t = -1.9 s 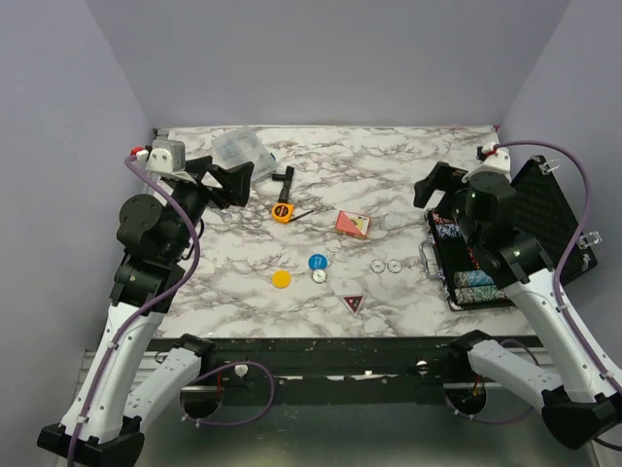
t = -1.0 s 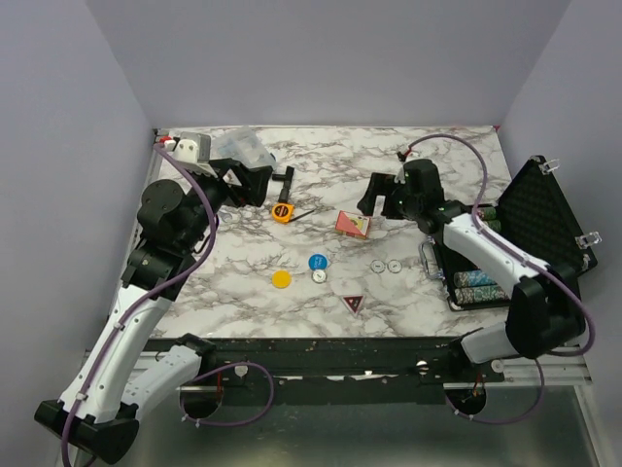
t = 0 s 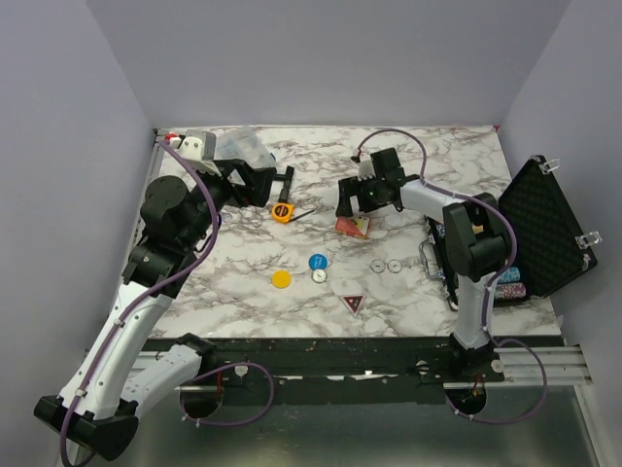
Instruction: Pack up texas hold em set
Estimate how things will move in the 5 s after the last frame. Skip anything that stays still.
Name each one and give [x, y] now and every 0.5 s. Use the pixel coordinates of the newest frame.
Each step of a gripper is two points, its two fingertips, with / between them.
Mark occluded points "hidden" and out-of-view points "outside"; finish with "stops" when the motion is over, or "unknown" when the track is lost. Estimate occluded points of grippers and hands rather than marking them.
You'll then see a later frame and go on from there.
red playing card box: [353, 225] [356, 231] [356, 231] [356, 231] [365, 236] [370, 239] hidden [465, 247] [462, 253] stops
robot's left gripper: [237, 160]/[274, 167] [235, 160]/[272, 166] [239, 164]/[275, 168] [239, 164]/[276, 168] [241, 163]/[277, 167] [242, 163]/[278, 166] [263, 173]/[298, 182] [292, 198]/[328, 218] [285, 203]/[324, 227] [287, 202]/[328, 225] [288, 200]/[329, 222]
robot's right gripper: [336, 215]/[358, 209] [336, 235]/[362, 226] [339, 235]/[363, 223] [339, 236]/[362, 223] [345, 236]/[362, 226] [375, 230]/[395, 222] [434, 228]/[457, 220] [456, 239]/[480, 233] [449, 252]/[472, 245] stops

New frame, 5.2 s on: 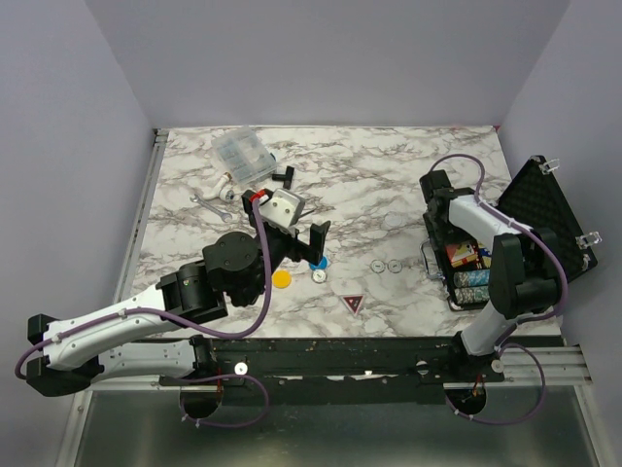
robot's left gripper: [287, 199]/[329, 221] [286, 198]/[328, 220] [285, 197]/[327, 219] [285, 196]/[327, 218] [287, 197]/[329, 218] [290, 196]/[330, 215] [277, 184]/[315, 193] stops
robot's right gripper: [448, 250]/[470, 243] [446, 246]/[480, 238] [489, 236]/[503, 235] [469, 248]/[476, 248] [464, 228]/[492, 231] [433, 216]/[466, 227] [352, 268]/[382, 266] [339, 297]/[369, 291] [339, 301]/[368, 292] stops

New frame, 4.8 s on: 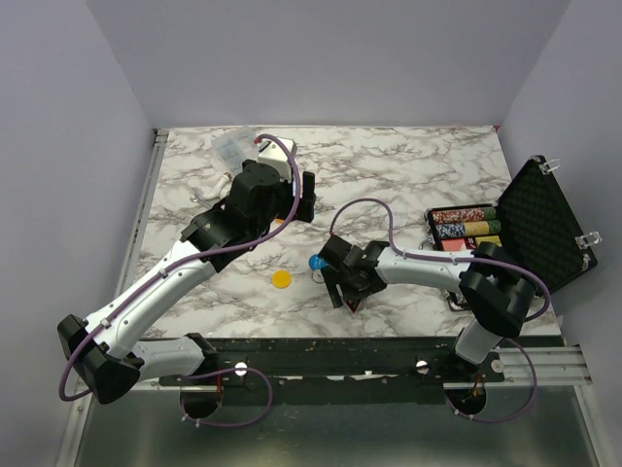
red and black triangular marker: [353, 304] [353, 304] [353, 304] [353, 304] [353, 304] [360, 296] hidden [465, 253] [461, 248] [459, 249] [456, 250]
robot's left gripper: [276, 187]/[314, 196] [276, 187]/[314, 195] [277, 187]/[315, 196] [278, 188]/[316, 197] [279, 188]/[316, 197] [280, 189]/[317, 198] [281, 188]/[319, 198] [300, 178]/[337, 187] [296, 198]/[331, 210] [302, 204]/[337, 221] [300, 202]/[335, 222]
robot's right gripper: [338, 304]/[365, 294] [339, 304]/[365, 295] [341, 304]/[365, 296] [343, 305]/[366, 297] [343, 304]/[364, 296] [349, 298]/[369, 291] [388, 249]/[411, 250] [448, 232]/[468, 245] [462, 234]/[485, 239] [459, 242]/[481, 239] [449, 248]/[469, 242]

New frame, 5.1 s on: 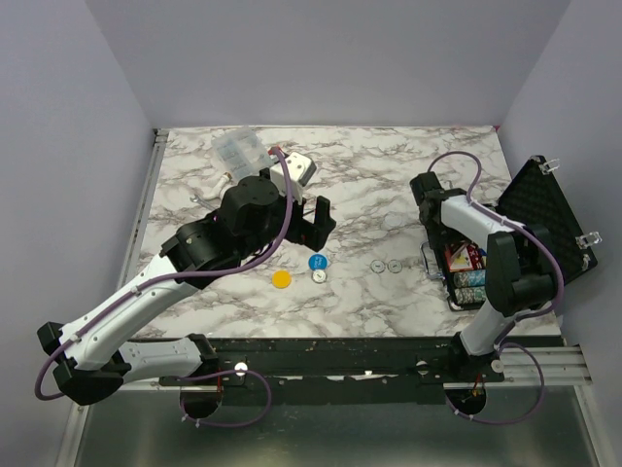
robot's left gripper: [299, 202]/[335, 222] [299, 202]/[335, 223] [302, 203]/[337, 224] [302, 204]/[338, 224] [307, 207]/[342, 228] [307, 208]/[342, 228] [294, 201]/[331, 218] [255, 185]/[298, 191] stops
robot's right gripper: [447, 247]/[468, 242] [446, 248]/[468, 243] [442, 246]/[470, 241] [421, 236]/[449, 239] [386, 245]/[415, 253] [383, 251]/[409, 263] [337, 249]/[368, 252] [304, 268]/[335, 264] [305, 274]/[329, 269] [309, 274]/[326, 271] [315, 274]/[327, 272]

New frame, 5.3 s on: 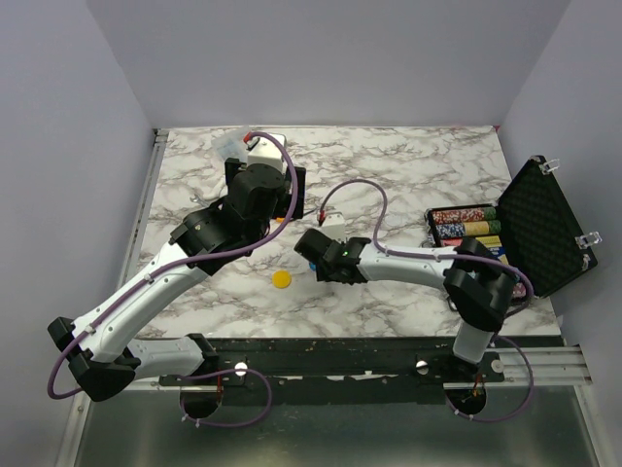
white poker chip: hidden [398, 253] [394, 261] [394, 264] stops
robot's right gripper: [325, 269]/[337, 267] [386, 243]/[397, 246] [391, 254]/[402, 257] [391, 259]/[403, 261] [390, 259]/[404, 262] [373, 247]/[400, 249] [363, 257]/[386, 252] [365, 264]/[384, 260] [367, 266]/[382, 263] stops

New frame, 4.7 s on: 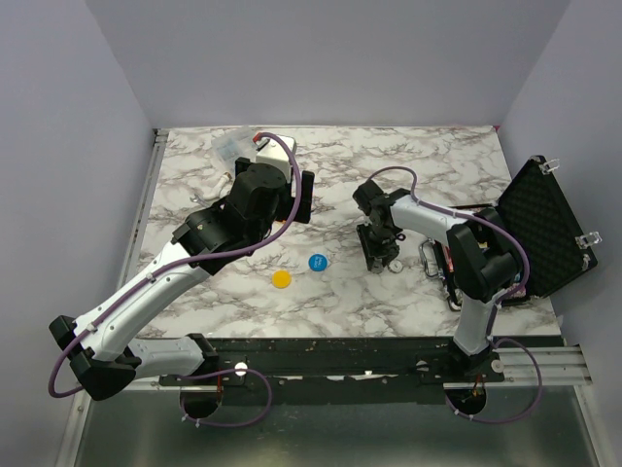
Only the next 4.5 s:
white poker chip: [376, 266] [373, 266] [381, 257] [393, 259] [395, 263] stops
robot's right gripper: [369, 268]/[381, 266] [366, 267]/[377, 265] [375, 255]/[387, 254] [390, 257]/[402, 257] [392, 260]/[403, 260] [391, 261]/[402, 260] [385, 259]/[408, 258] [378, 225]/[404, 229] [382, 218]/[407, 225] [383, 216]/[406, 223]

